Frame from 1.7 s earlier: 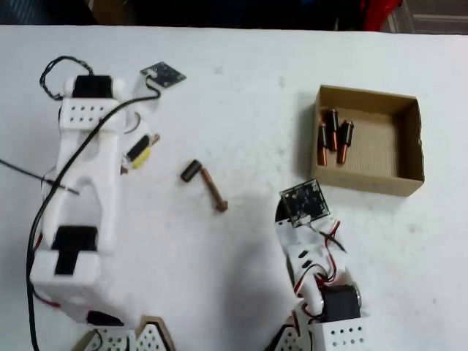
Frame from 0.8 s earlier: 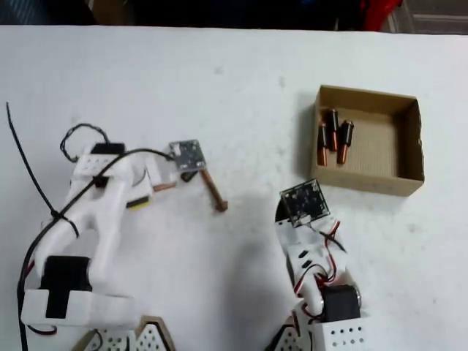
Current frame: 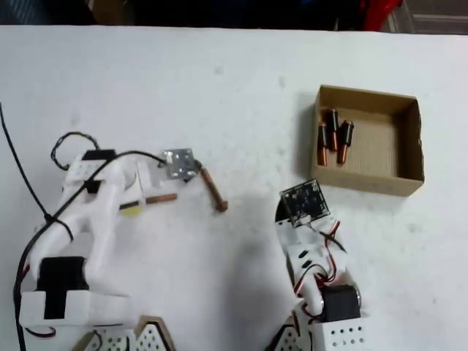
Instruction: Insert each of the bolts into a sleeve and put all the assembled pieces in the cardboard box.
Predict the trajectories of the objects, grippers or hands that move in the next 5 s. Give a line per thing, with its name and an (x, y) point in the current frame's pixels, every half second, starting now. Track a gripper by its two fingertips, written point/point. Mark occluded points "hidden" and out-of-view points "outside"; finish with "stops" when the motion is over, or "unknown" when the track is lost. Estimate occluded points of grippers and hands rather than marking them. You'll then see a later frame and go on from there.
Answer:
copper bolt: (149, 200) (148, 199) (148, 199) (148, 199) (148, 199) (148, 198) (148, 197) (153, 181) (157, 175) stops
left gripper: (126, 195)/(128, 212) (121, 192)/(126, 206) (119, 191)/(125, 202) (119, 190)/(126, 198) (122, 193)/(129, 199) (131, 200)/(138, 205) (140, 206)/(147, 211) (137, 183)/(143, 186) (135, 170)/(143, 173) (133, 166)/(140, 167) (129, 166)/(137, 166)

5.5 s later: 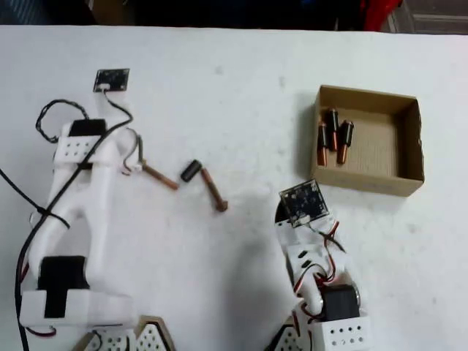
copper bolt: (157, 175) (157, 175) (157, 175) (157, 175) (157, 175) (157, 175) (157, 175) (153, 177) (145, 180) (149, 186) (144, 182)
left gripper: (129, 165)/(140, 165) (133, 169)/(153, 166) (136, 172)/(167, 168) (138, 175)/(177, 167) (139, 178)/(181, 163) (136, 178)/(175, 164) (135, 176)/(167, 166) (137, 174)/(157, 169) (138, 172)/(150, 171) (145, 179)/(157, 181) (142, 176)/(154, 180)
right gripper: (282, 200)/(293, 195) (282, 200)/(293, 195) (282, 200)/(293, 195) (282, 200)/(293, 195) (282, 200)/(293, 195) (282, 200)/(293, 195) (282, 200)/(293, 195) (282, 200)/(293, 195) (282, 200)/(293, 195) (277, 201)/(288, 196) (255, 199)/(265, 192)

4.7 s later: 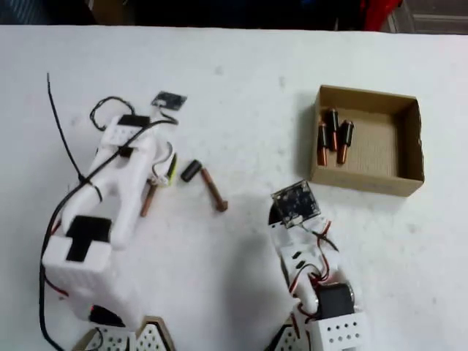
copper bolt: (152, 190) (139, 177) (133, 145) (165, 130) (187, 141) (195, 149) (205, 151) (211, 148) (204, 146) (210, 154) (216, 180)
black sleeve: hidden (252, 203) (223, 201) (216, 199) (217, 195) (219, 193) (219, 193) (219, 193) (219, 193) (219, 193) hidden
left gripper: (150, 184)/(162, 186) (137, 171)/(149, 176) (129, 139)/(144, 140) (158, 127)/(177, 125) (179, 138)/(199, 138) (186, 147)/(206, 147) (197, 148)/(218, 149) (203, 145)/(224, 146) (195, 142)/(216, 142) (201, 151)/(221, 152) (205, 173)/(226, 176)
right gripper: (274, 203)/(285, 197) (242, 197)/(252, 189) (210, 196)/(221, 187) (203, 194)/(214, 184) (206, 190)/(217, 180) (208, 189)/(219, 179) stops

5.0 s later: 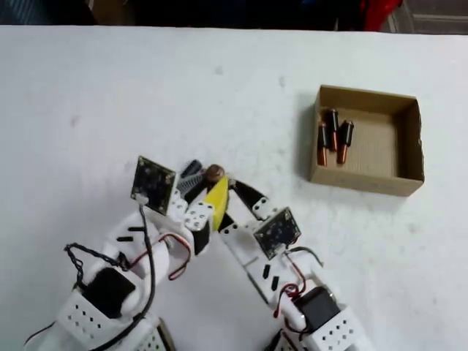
copper bolt: (216, 180) (221, 184) (224, 186) (224, 187) (233, 183) (236, 181) (236, 181) (236, 181) (237, 183) (293, 174) (324, 144)
black sleeve: hidden hidden (224, 191) (224, 191) (233, 187) (236, 185) (236, 185) (236, 185) (238, 187) (292, 179) (323, 149)
left gripper: (205, 173)/(226, 176) (200, 166)/(237, 182) (173, 159)/(210, 177) (113, 151)/(123, 157) (85, 176)/(88, 177) (92, 196)/(95, 197) (108, 205)/(113, 207) (121, 220)/(126, 222) (125, 226)/(130, 228) stops
right gripper: (211, 189)/(222, 179) (213, 187)/(226, 177) (214, 186)/(229, 176) (215, 186)/(230, 177) (224, 182)/(238, 173) (227, 180)/(242, 172) (227, 180)/(242, 172) (227, 180)/(242, 172) (228, 182)/(243, 174) (283, 172)/(301, 168) (315, 143)/(333, 142)

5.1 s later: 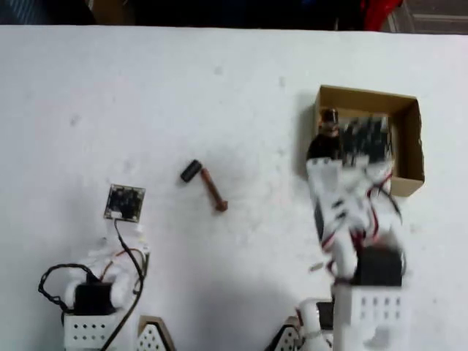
copper bolt: (328, 137) (361, 126) (363, 136) (363, 138) hidden hidden hidden hidden (363, 139) stops
black sleeve: (328, 142) hidden hidden hidden hidden hidden hidden hidden (362, 132) stops
left gripper: (125, 227)/(131, 228) (125, 227)/(131, 228) (125, 227)/(131, 228) (125, 227)/(131, 228) (125, 227)/(131, 228) (125, 227)/(131, 228) (125, 227)/(131, 228) (113, 227)/(119, 228) (105, 227)/(111, 227) stops
right gripper: (320, 136)/(338, 135) (352, 125)/(370, 127) (355, 131)/(371, 132) (355, 132)/(371, 134) (340, 124)/(358, 124) (325, 116)/(344, 113) (311, 108)/(331, 103) (240, 134)/(257, 124) (194, 156)/(210, 142) (186, 170)/(204, 155) (181, 169)/(203, 157)

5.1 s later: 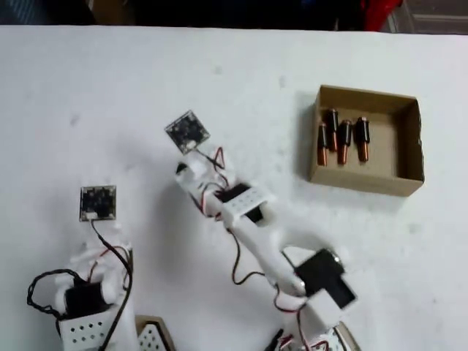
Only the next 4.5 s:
right gripper: (180, 168)/(203, 156) (185, 174)/(204, 160) (190, 177)/(202, 158) (193, 179)/(198, 157) (194, 179)/(196, 156) (192, 178)/(193, 160) (191, 177)/(190, 164) (192, 174)/(195, 161) (211, 174)/(217, 161) (247, 197)/(256, 186)

